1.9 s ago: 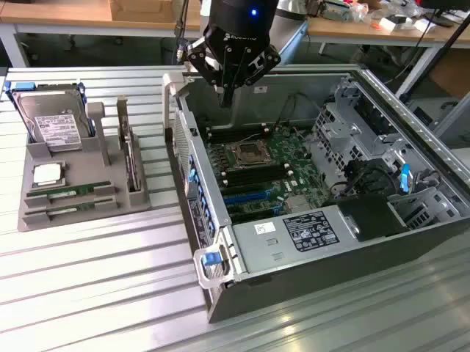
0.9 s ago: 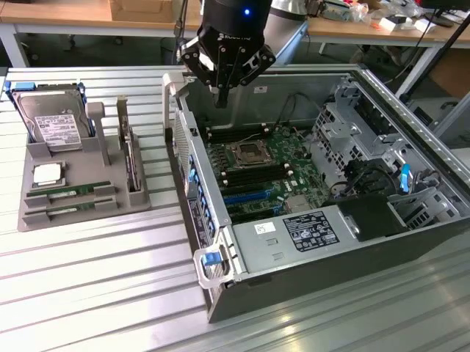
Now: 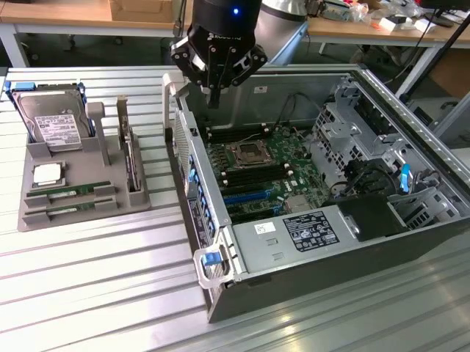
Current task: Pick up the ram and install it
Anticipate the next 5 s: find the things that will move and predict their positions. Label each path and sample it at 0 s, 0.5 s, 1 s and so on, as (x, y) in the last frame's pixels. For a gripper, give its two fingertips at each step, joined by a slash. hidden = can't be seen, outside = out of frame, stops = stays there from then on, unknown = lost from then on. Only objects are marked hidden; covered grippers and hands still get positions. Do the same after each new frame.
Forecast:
gripper: (214, 106)/(213, 106) (206, 106)/(205, 106) (197, 107)/(197, 107) (191, 107)/(190, 107) (185, 108)/(184, 108) (179, 108)/(178, 108) (172, 109)/(172, 109) (167, 109)/(166, 109) (162, 109)/(161, 109) (152, 110)/(152, 110) (146, 110)/(146, 110)

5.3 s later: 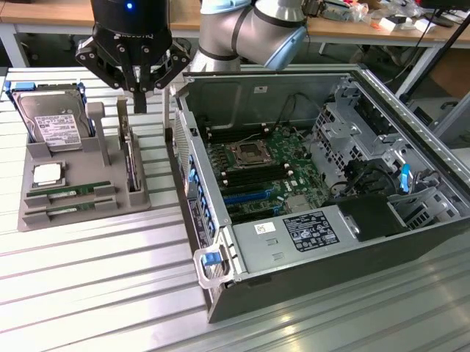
gripper: (144, 110)/(143, 110) (138, 111)/(138, 111) (133, 111)/(133, 111) (125, 112)/(124, 112) (115, 112)/(114, 112) (108, 113)/(107, 113) stops

